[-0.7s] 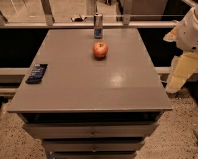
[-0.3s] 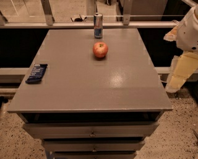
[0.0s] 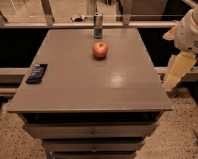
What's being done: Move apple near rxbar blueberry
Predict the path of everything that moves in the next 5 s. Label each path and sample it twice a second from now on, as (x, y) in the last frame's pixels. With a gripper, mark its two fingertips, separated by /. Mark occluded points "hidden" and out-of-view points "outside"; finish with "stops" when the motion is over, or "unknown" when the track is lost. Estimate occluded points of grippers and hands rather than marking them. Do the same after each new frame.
red apple: (100, 50) (100, 50) (100, 50) (100, 50) (100, 50) (100, 49) (100, 48) (100, 47) (99, 42) (93, 39) (79, 42)
robot gripper with yellow fingers: (166, 88)/(163, 37) (151, 72)/(156, 32) (137, 61)/(145, 30) (122, 57)/(131, 31) (111, 57)/(120, 34) (103, 56)/(112, 36) (98, 54)/(104, 39) (94, 52)/(99, 41) (93, 48)/(98, 37) (88, 45)/(92, 34) (73, 48)/(77, 37)

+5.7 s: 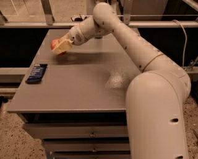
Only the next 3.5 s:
red apple: (59, 47) (56, 51) (52, 55) (51, 57) (52, 57) stops
robot gripper with yellow fingers: (54, 52)/(58, 41) (50, 56)/(55, 45) (47, 60)/(52, 49) (45, 62)/(50, 51) (45, 64)/(52, 49) (48, 64)/(58, 46) (63, 59)/(75, 39) (75, 54)/(88, 33)

